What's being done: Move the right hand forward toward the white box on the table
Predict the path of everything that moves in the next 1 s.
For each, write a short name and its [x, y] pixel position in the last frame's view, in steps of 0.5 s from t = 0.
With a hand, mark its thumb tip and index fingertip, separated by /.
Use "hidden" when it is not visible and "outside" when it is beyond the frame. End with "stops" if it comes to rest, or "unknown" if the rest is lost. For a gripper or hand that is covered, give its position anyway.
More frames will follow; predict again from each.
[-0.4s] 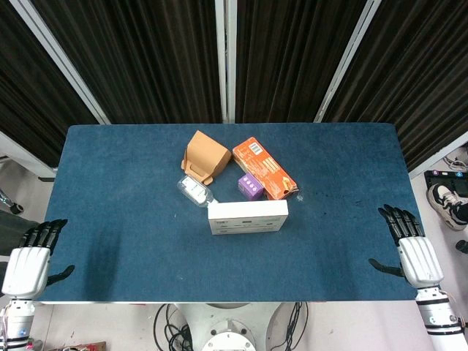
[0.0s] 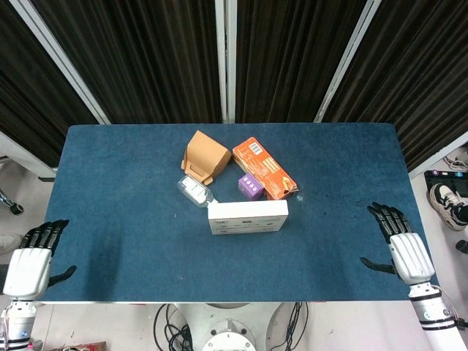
right robot hand: [361, 259]/[368, 207] [308, 236]/[305, 183] [263, 216]/[258, 193]

